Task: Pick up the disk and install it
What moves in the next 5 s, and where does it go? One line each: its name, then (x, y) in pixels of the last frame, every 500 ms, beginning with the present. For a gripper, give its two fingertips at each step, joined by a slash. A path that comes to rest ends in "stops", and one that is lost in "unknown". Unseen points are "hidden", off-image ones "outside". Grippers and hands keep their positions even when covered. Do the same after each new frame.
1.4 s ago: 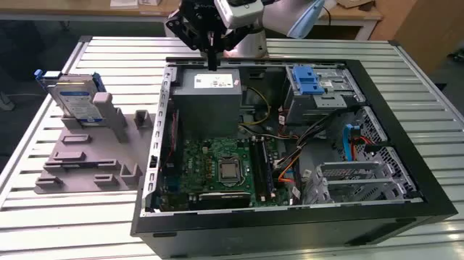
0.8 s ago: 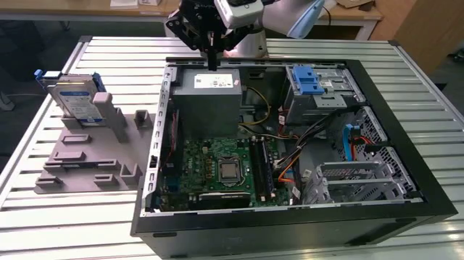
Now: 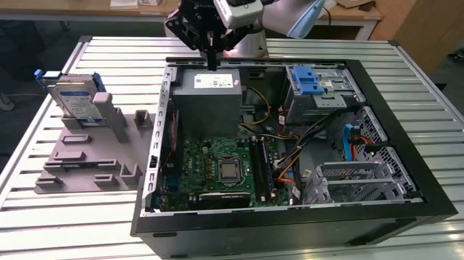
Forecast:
black two-finger gripper: (210, 70)/(215, 70) (208, 70)/(212, 70) (206, 69)/(210, 69) (203, 69)/(208, 69) (201, 68)/(205, 68) (197, 67)/(201, 67) (193, 66)/(197, 66) (187, 64)/(191, 64) (174, 63)/(178, 63) (163, 63)/(167, 63) (153, 63)/(157, 63)

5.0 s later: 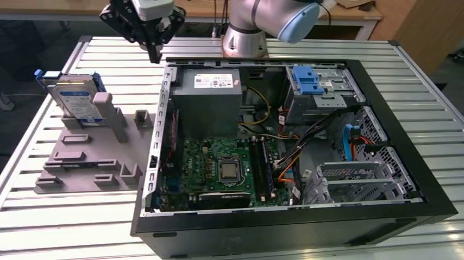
black two-finger gripper: (153, 63)/(157, 63) (141, 64)/(145, 64) (129, 65)/(133, 65) (116, 66)/(121, 66) (104, 67)/(109, 67) (93, 67)/(97, 67) (82, 67)/(87, 67) (71, 67)/(76, 67) (59, 68)/(63, 68) (51, 68)/(56, 68) (46, 69)/(51, 69)

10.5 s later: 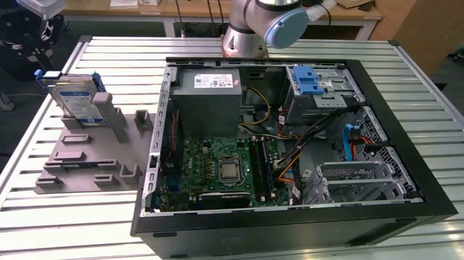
black two-finger gripper: (46, 70)/(51, 68) (46, 70)/(50, 68) (47, 70)/(50, 68) (47, 70)/(50, 68) (47, 70)/(50, 68) (47, 70)/(50, 68) (47, 71)/(50, 68) (47, 74)/(52, 68) (46, 78)/(53, 68) (46, 82)/(55, 68) (45, 85)/(56, 68)

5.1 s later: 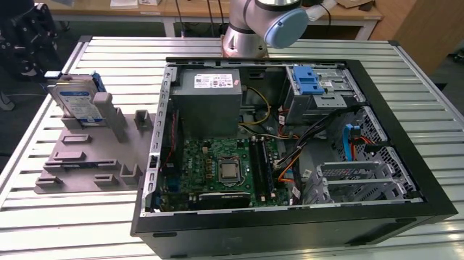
black two-finger gripper: (45, 86)/(57, 68) (46, 87)/(57, 69) (48, 89)/(58, 71) (49, 90)/(59, 73) (50, 91)/(60, 74) (52, 91)/(61, 76) (53, 92)/(61, 78) stops

